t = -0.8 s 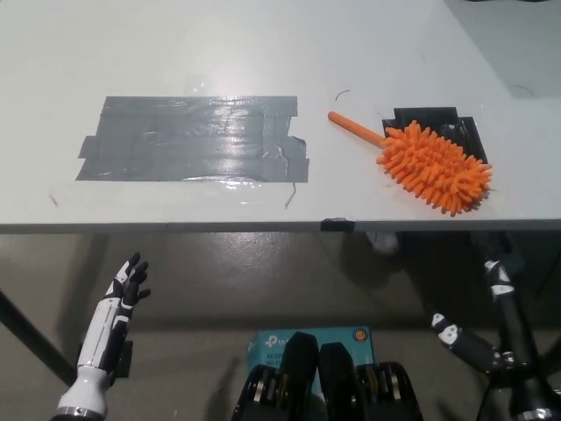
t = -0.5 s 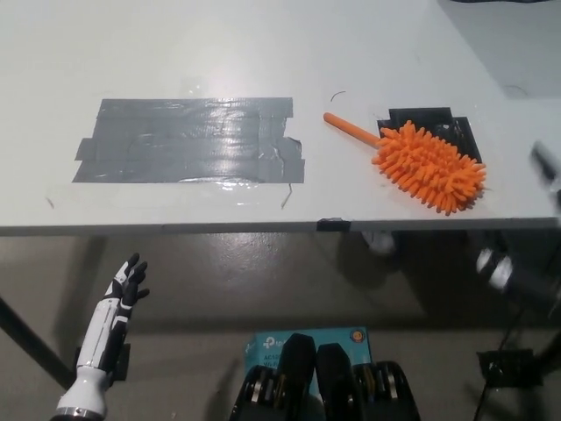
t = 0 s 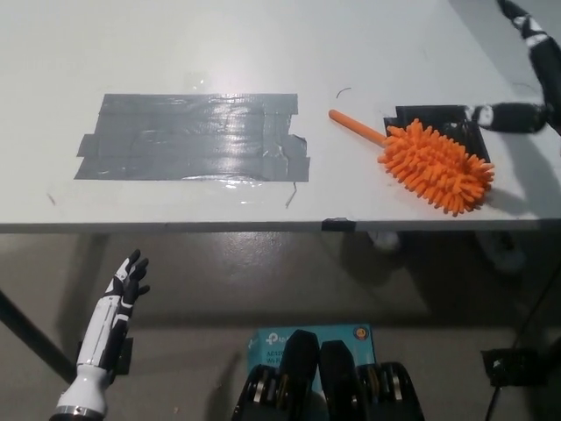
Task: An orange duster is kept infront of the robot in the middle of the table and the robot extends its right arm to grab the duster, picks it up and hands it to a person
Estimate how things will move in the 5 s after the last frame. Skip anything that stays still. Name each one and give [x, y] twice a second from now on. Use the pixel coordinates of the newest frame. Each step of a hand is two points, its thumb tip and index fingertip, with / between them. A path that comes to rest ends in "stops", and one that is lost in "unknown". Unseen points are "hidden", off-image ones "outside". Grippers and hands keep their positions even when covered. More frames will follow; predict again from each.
orange duster: [425, 162] [425, 162] [425, 162] [425, 162] [429, 153] [437, 144] [449, 141] [460, 149] [443, 134] [413, 70] [390, 39]
left robot hand: [149, 288]/[139, 251] [152, 276]/[143, 239] [153, 273]/[145, 237] [155, 271]/[146, 235] [157, 270]/[148, 233] [163, 253]/[150, 225] [170, 232]/[152, 214] [172, 234]/[153, 215] [167, 256]/[155, 227] [170, 286]/[163, 250] [176, 298]/[171, 262]
right robot hand: [465, 113]/[498, 0] [427, 131]/[453, 53] [413, 162]/[433, 90] [406, 178]/[421, 110] [414, 172]/[427, 111] [424, 162]/[435, 111] [433, 154]/[444, 114] [436, 150]/[450, 122] [420, 128]/[419, 104] [387, 47]/[380, 35] [363, 11]/[347, 3]

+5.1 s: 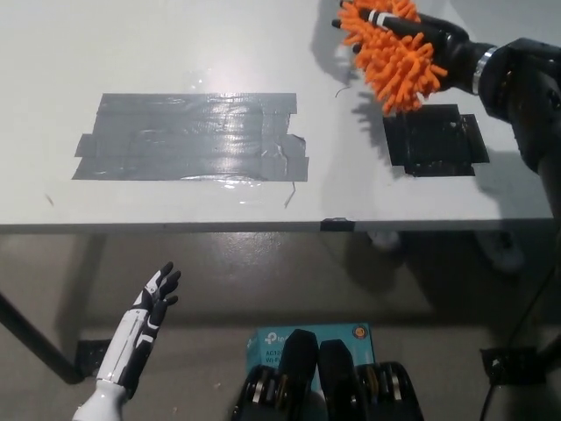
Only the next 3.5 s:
orange duster: [387, 39] [378, 53] [370, 62] [351, 39] hidden hidden hidden hidden
left robot hand: [177, 298]/[172, 263] [180, 297]/[172, 259] [181, 289]/[173, 253] [181, 285]/[174, 248] [182, 281]/[175, 245] [181, 283]/[175, 246] [180, 285]/[175, 249] [180, 292]/[174, 256]
right robot hand: [360, 13]/[341, 3] [351, 35]/[331, 28] [344, 45]/[330, 40] [364, 39]/[364, 29] [446, 8]/[420, 5] [506, 82]/[480, 29] [500, 259]/[499, 167] [448, 323]/[470, 255]

